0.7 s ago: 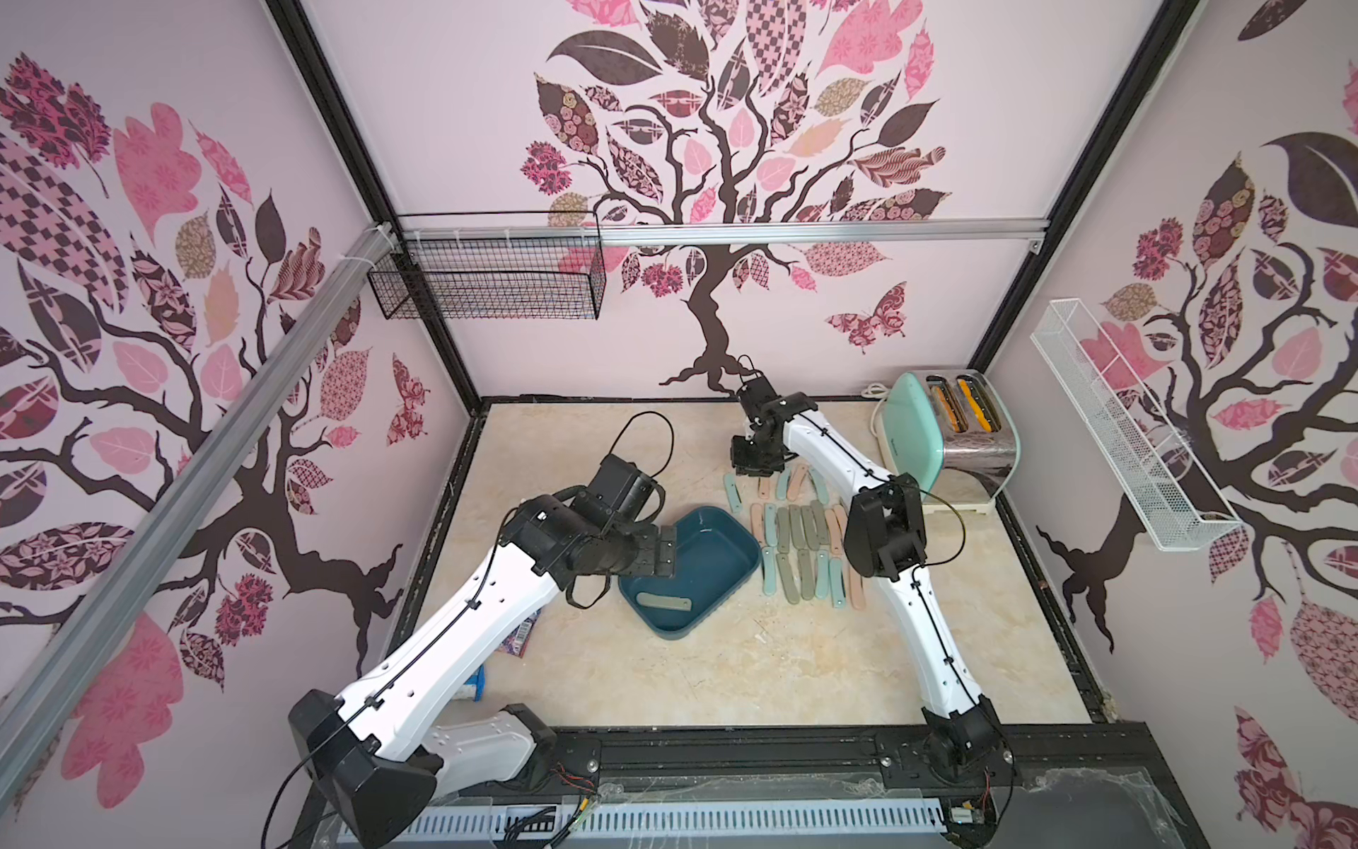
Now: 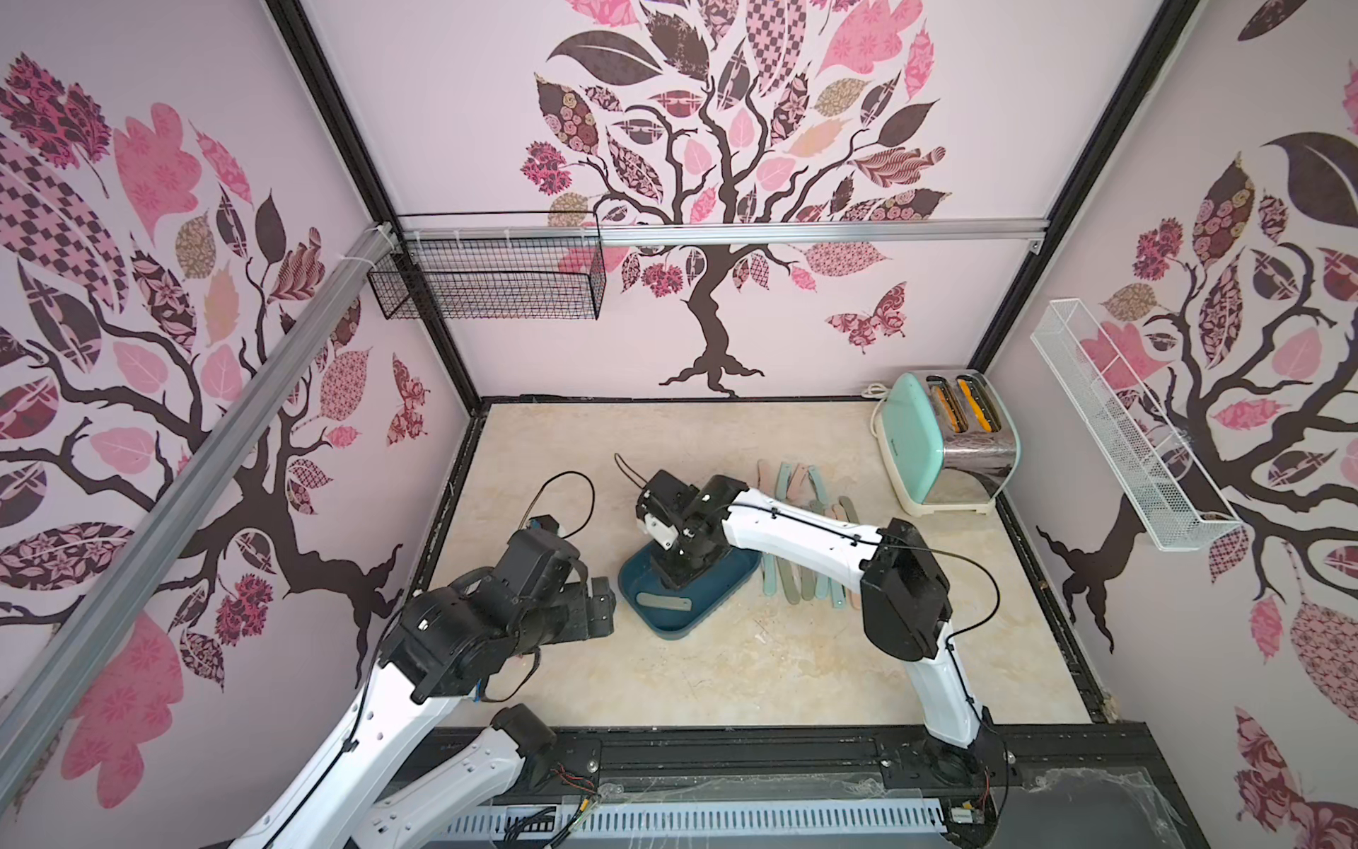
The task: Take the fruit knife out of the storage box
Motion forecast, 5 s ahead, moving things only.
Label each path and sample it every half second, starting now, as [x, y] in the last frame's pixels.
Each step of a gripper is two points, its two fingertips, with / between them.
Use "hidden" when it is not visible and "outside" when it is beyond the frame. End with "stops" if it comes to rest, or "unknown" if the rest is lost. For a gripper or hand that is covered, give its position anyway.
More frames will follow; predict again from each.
pale green fruit knife: [664, 603] hidden hidden hidden hidden hidden hidden hidden hidden [753, 575] [753, 575]
robot's left gripper: [549, 607]/[613, 600] [531, 625]/[597, 616] [532, 626]/[598, 620] [533, 625]/[599, 620] [539, 622]/[605, 618] [576, 596]/[638, 597] [636, 576]/[692, 578] [664, 566]/[716, 569] [656, 571]/[710, 575] [639, 567]/[695, 572] [550, 533]/[615, 544]
robot's right gripper: [666, 582]/[684, 570] [666, 603]/[688, 580] [671, 620]/[691, 597] [680, 602]/[683, 599] [680, 601]/[686, 596] [674, 572]/[681, 568] [731, 563]/[738, 560] [777, 587]/[785, 586] [752, 596]/[760, 596] [739, 588]/[773, 587] [818, 571]/[878, 570]

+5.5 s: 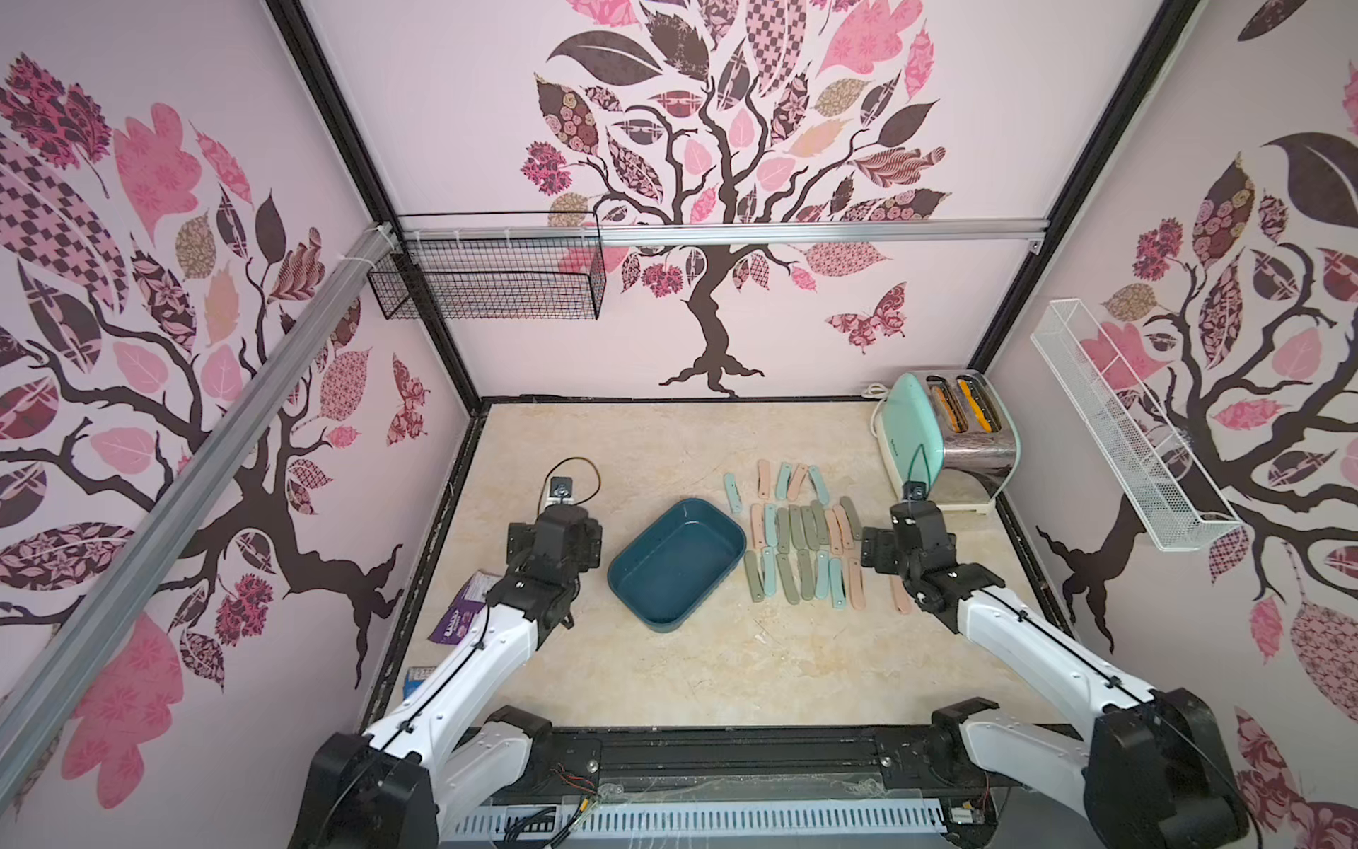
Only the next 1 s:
robot's right gripper: [869, 536]/[925, 541] [861, 517]/[911, 518] [872, 500]/[921, 507]

